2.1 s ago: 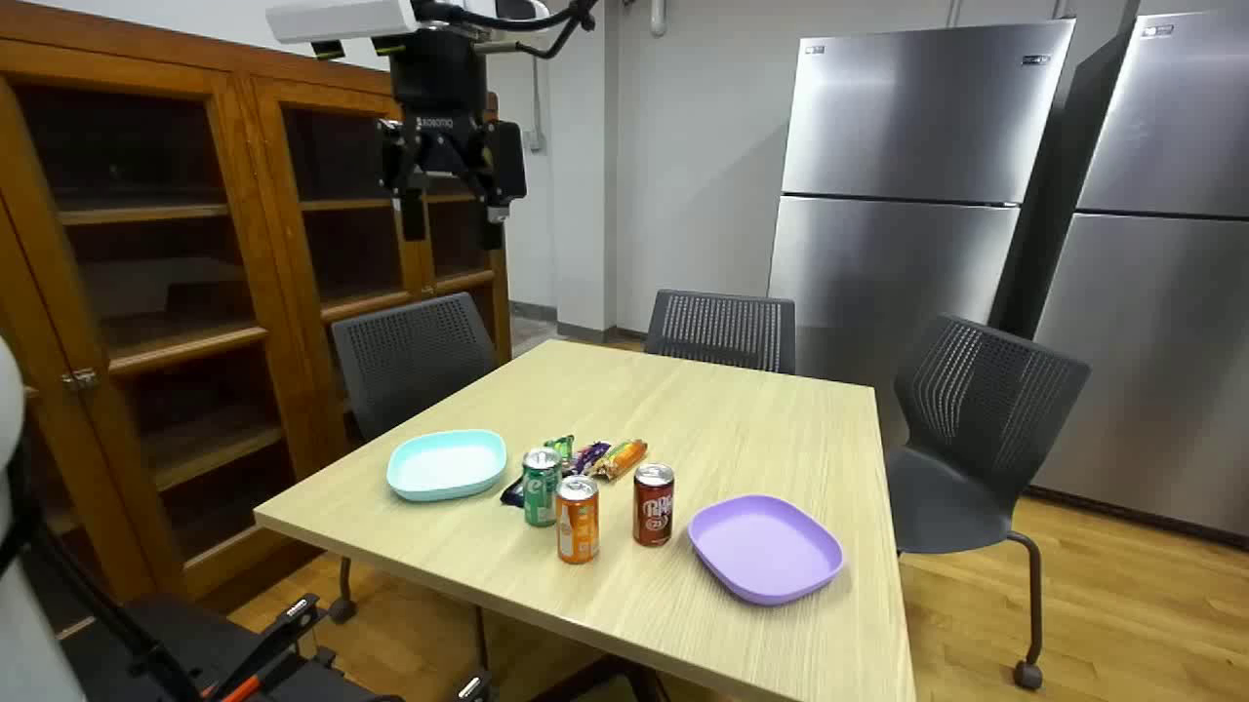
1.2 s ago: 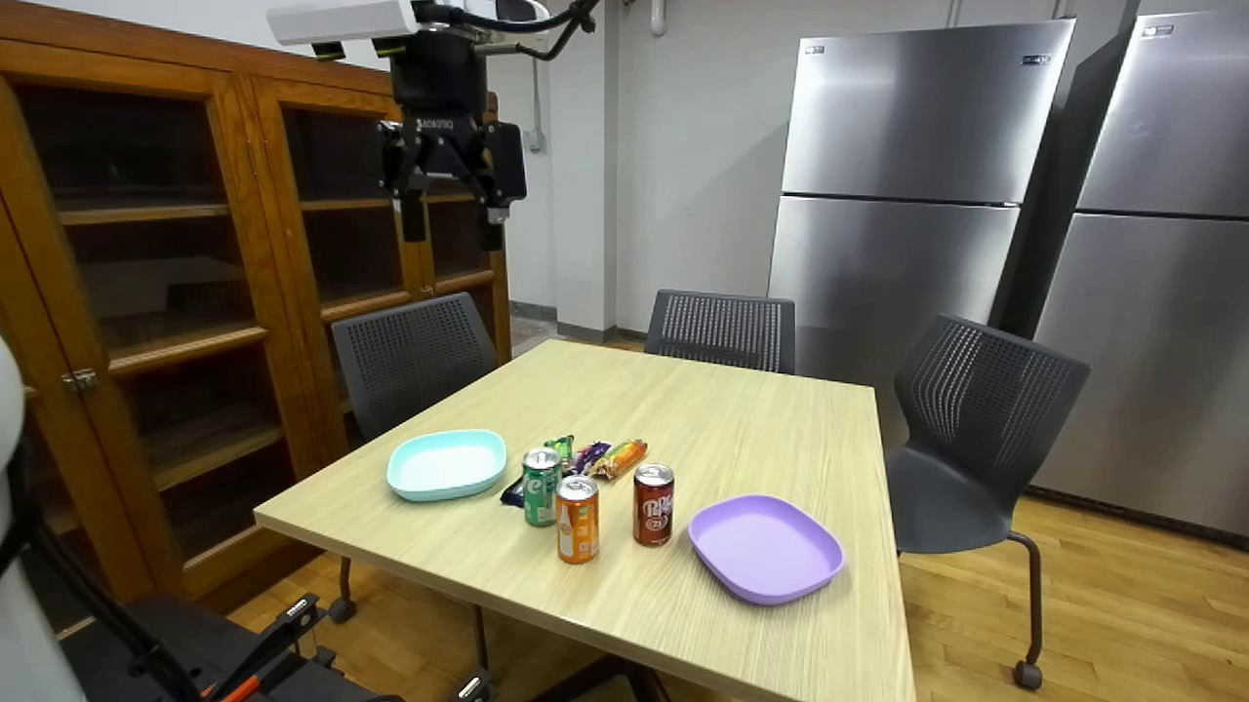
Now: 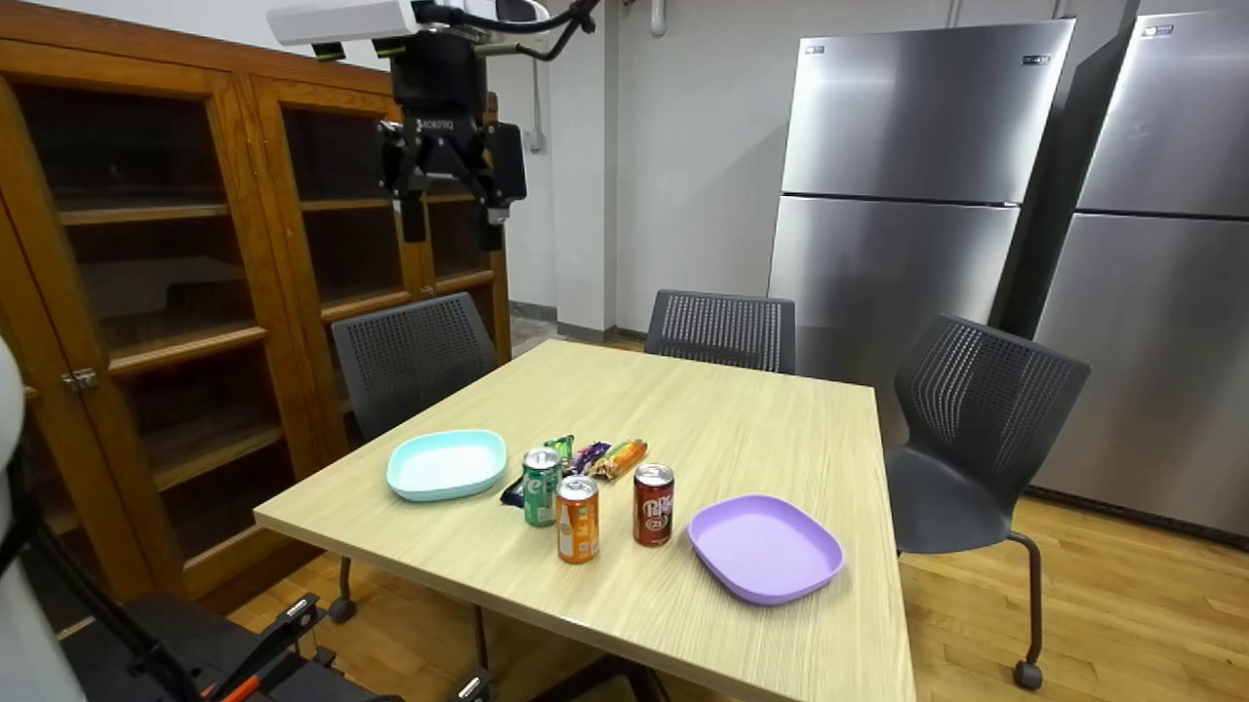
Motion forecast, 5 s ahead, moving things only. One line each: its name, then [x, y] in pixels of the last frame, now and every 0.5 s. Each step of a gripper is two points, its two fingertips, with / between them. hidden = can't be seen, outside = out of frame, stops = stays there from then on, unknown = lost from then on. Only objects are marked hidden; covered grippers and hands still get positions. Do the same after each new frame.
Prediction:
gripper: [495, 251]/[421, 243] [508, 261]/[437, 252] [554, 288]/[485, 278] [597, 319]/[531, 306] [625, 360]/[563, 344] [637, 398]/[582, 379] [657, 427]/[608, 405] [672, 453]/[625, 431] [673, 474]/[628, 452] [678, 487]/[633, 466] [681, 499]/[636, 479]

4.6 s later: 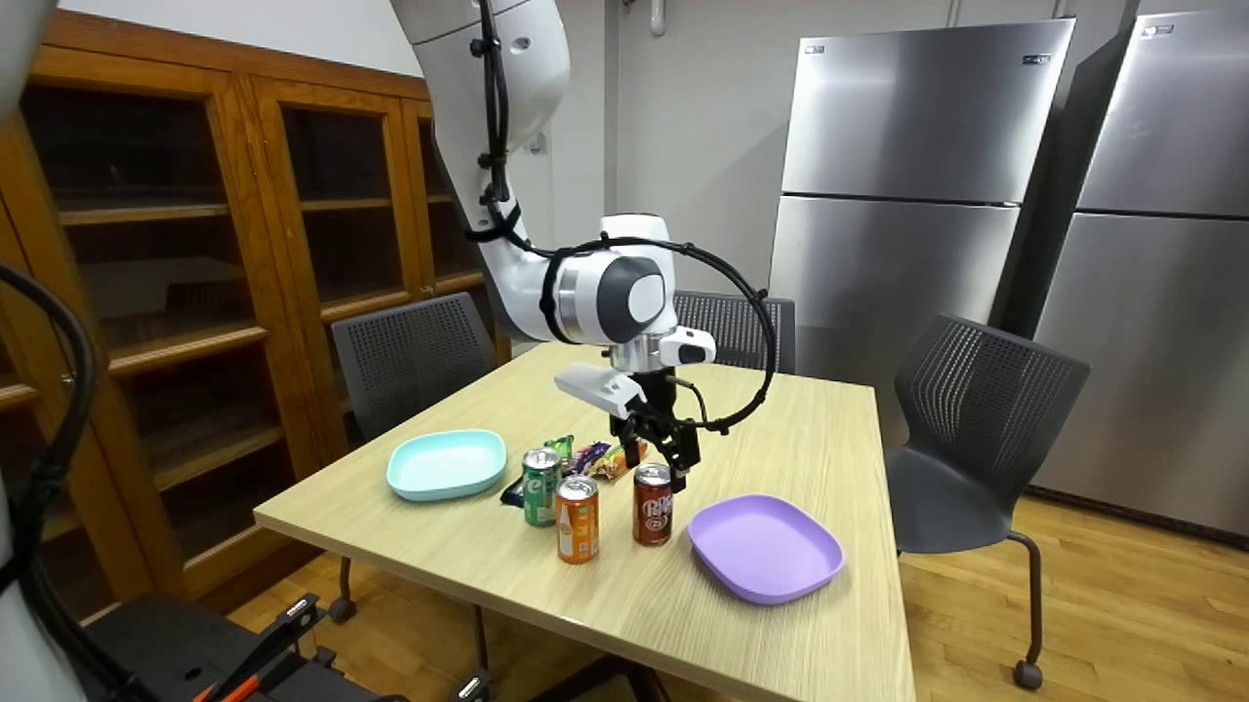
dark red Dr Pepper can: [654, 505] [655, 506] [656, 504] [659, 476] [681, 442] [731, 446] [768, 465] [786, 486] [797, 504] [803, 516] [805, 522]
gripper: [679, 489]/[634, 469] [681, 501]/[637, 481] [674, 500]/[644, 487] [675, 471]/[645, 459] [698, 437]/[670, 424] [748, 446]/[720, 428] [789, 467]/[761, 446] [805, 490]/[778, 468] [817, 509]/[790, 487] [823, 519]/[796, 497] [833, 515]/[794, 484]

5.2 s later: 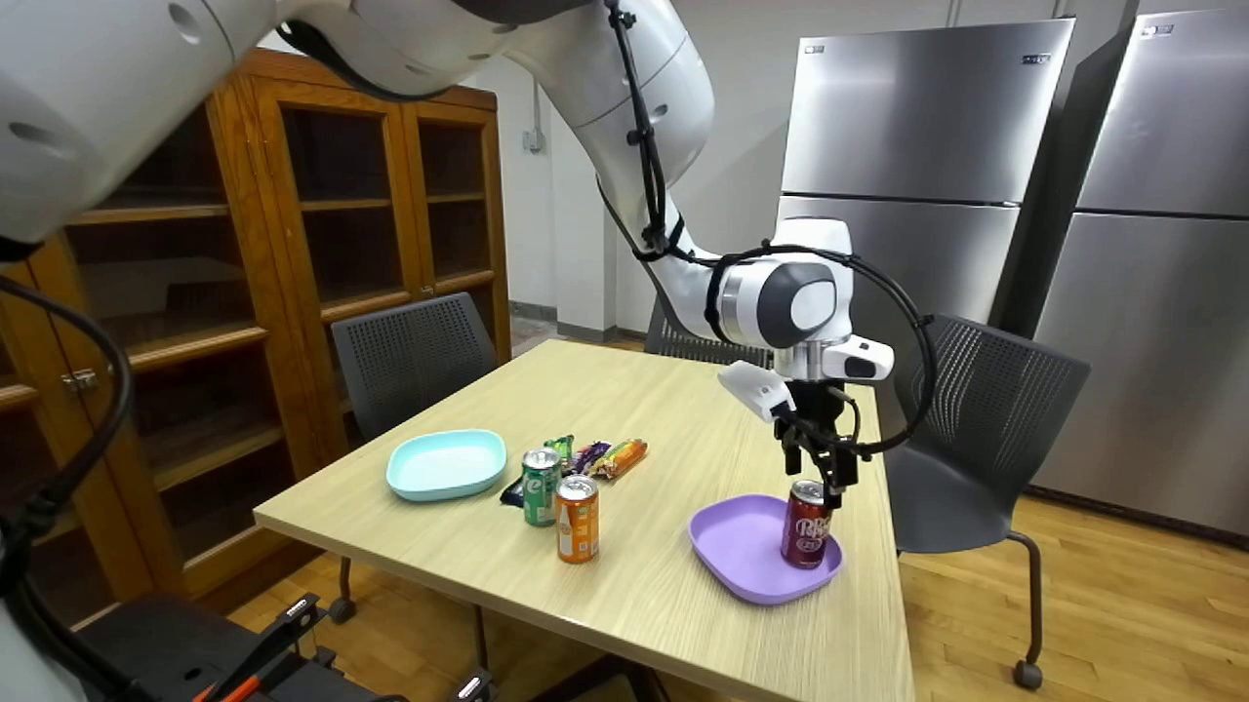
gripper: [835, 510]/[795, 479] [821, 478]/[782, 448] [758, 455]/[722, 426] [671, 447]/[635, 419] [620, 466]/[580, 440] [615, 464]/[574, 438] [596, 486]/[557, 459] [593, 507]/[554, 480] [595, 513]/[555, 487] [599, 517]/[560, 492] [595, 517]/[569, 500]

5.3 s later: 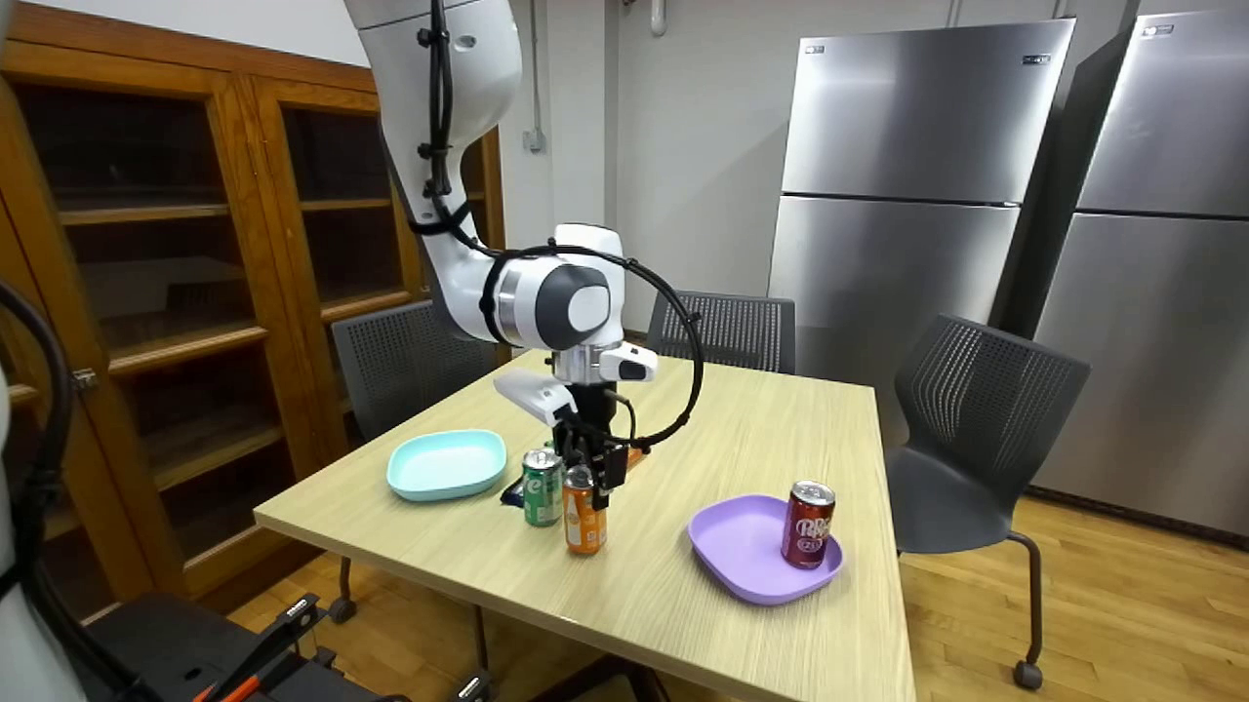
orange soda can: [584, 511] [618, 473] [663, 467] [704, 472] [722, 476] [743, 472] [754, 476] [757, 484] [756, 493] stops
gripper: [601, 508]/[575, 491] [635, 475]/[609, 456] [680, 471]/[657, 448] [722, 478]/[699, 456] [739, 480]/[717, 459] [760, 475]/[737, 456] [775, 479]/[752, 459] [775, 488]/[752, 468] [773, 497]/[750, 477] [784, 494]/[750, 466] [783, 461]/[747, 434]

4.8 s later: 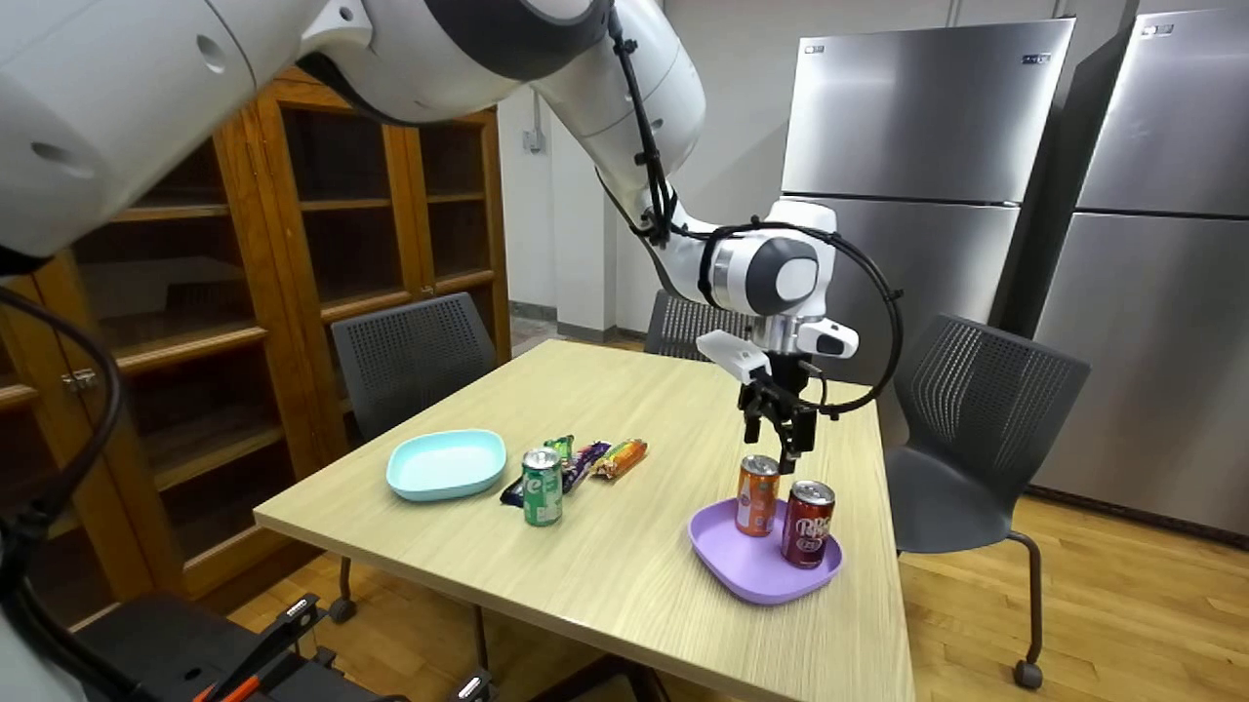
green soda can: [543, 487] [543, 487] [543, 487] [543, 487] [543, 487] [543, 487] [543, 487] [544, 485] [550, 478] [556, 470] [594, 463]
gripper: [788, 476]/[752, 448] [755, 451]/[719, 425] [669, 457]/[632, 432] [590, 465]/[551, 441] [553, 465]/[509, 443] [546, 470]/[499, 450] [552, 475]/[505, 456] [560, 475]/[513, 458] [558, 475]/[526, 464] [570, 461]/[538, 450] [604, 449]/[573, 437]

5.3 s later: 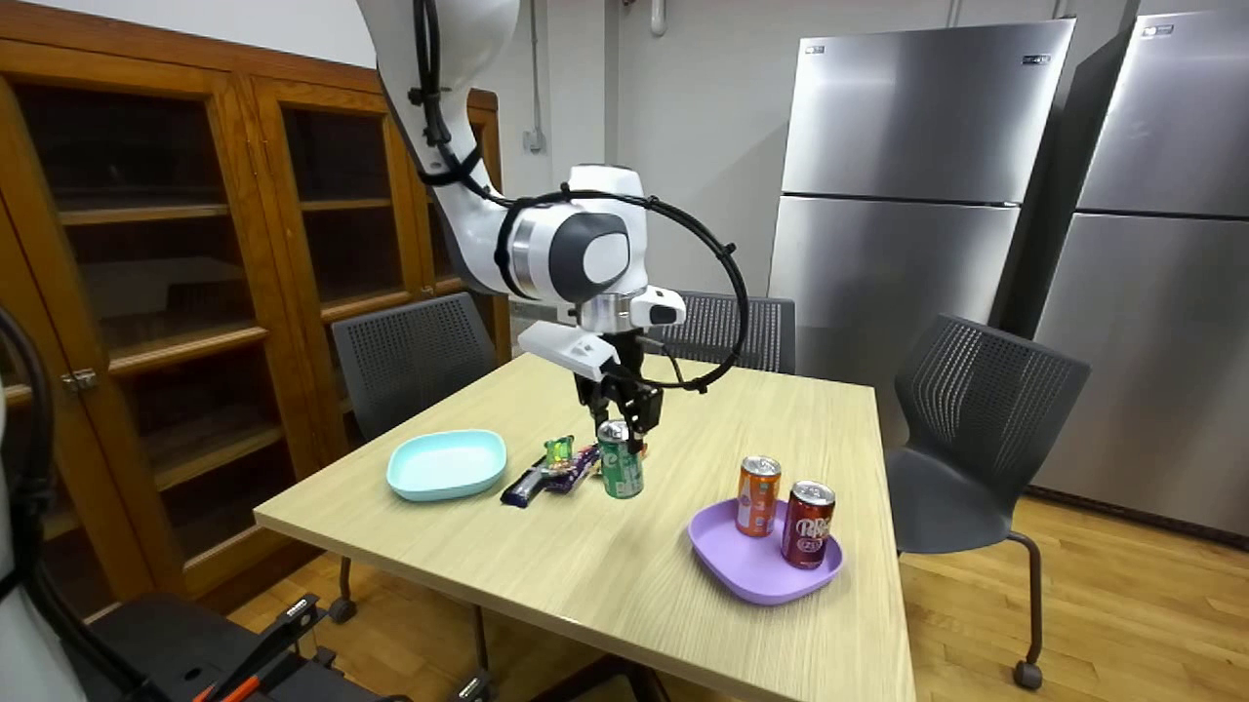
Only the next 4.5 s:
green soda can: [621, 458] [667, 468] [710, 479] [736, 498] [748, 512] [746, 524] stops
gripper: [635, 451]/[603, 437] [684, 460]/[653, 443] [727, 475]/[695, 455] [754, 494]/[723, 472] [767, 508]/[737, 486] [762, 519]/[732, 498] [774, 516]/[732, 487] [774, 488]/[728, 459] [732, 459]/[687, 436] [676, 444]/[629, 428]

